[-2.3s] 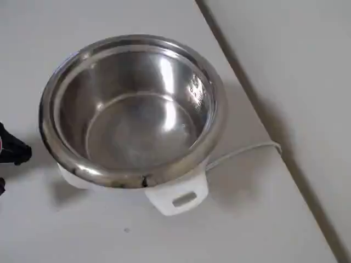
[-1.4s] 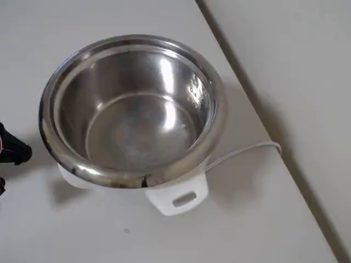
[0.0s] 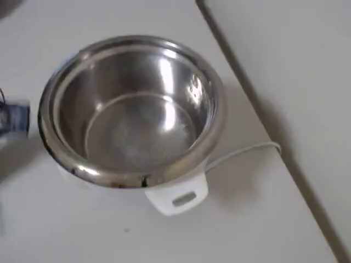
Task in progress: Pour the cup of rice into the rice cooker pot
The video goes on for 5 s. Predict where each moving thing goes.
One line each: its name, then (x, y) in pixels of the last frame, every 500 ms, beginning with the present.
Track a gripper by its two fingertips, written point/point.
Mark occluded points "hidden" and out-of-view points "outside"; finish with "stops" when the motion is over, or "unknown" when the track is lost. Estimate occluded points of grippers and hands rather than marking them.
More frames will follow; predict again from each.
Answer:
clear plastic cup: hidden hidden hidden hidden hidden hidden hidden hidden (100, 48) (99, 34) (101, 21)
black robot gripper: outside outside outside (78, 114)/(58, 88) (84, 105)/(64, 80) (91, 97)/(70, 72) (100, 86)/(80, 60) (110, 74)/(93, 45) (116, 63)/(97, 33) (114, 55)/(89, 28) (121, 36)/(94, 16)

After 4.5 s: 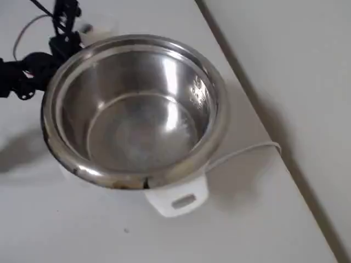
clear plastic cup: (99, 34) (101, 21) (104, 7) (116, 18) (133, 45) (127, 33) (120, 20) (116, 11) (116, 7) (124, 26) (114, 32)
black robot gripper: (114, 55)/(89, 28) (121, 36)/(94, 16) (128, 17)/(99, 5) (130, 29)/(118, 4) (129, 61)/(146, 10) (127, 52)/(130, 6) (125, 42)/(114, 2) (124, 35)/(106, 0) (125, 31)/(111, 0) (129, 44)/(135, 22) (121, 48)/(128, 27)

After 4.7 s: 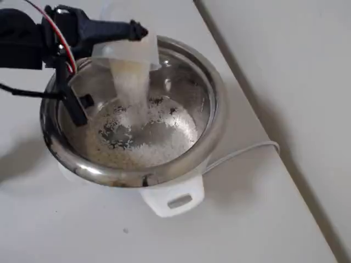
clear plastic cup: (127, 35) (105, 29) (83, 23) (60, 18) (67, 40) (74, 62) (77, 71) (77, 71) hidden hidden hidden
black robot gripper: (132, 50)/(147, 32) (114, 46)/(115, 24) (97, 42)/(83, 16) (80, 37)/(50, 8) (83, 60)/(55, 31) (85, 83)/(61, 54) (87, 92)/(62, 63) (87, 93)/(60, 62) (86, 95)/(55, 64) (83, 93)/(47, 62) (76, 73)/(38, 38)

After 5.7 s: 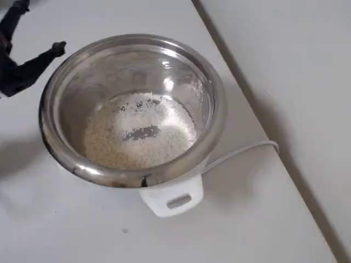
black robot gripper: (65, 45)/(26, 3) (54, 82)/(30, 55) (43, 120)/(34, 106) (35, 147)/(34, 141) (31, 157)/(31, 152) (29, 164)/(30, 158) stops

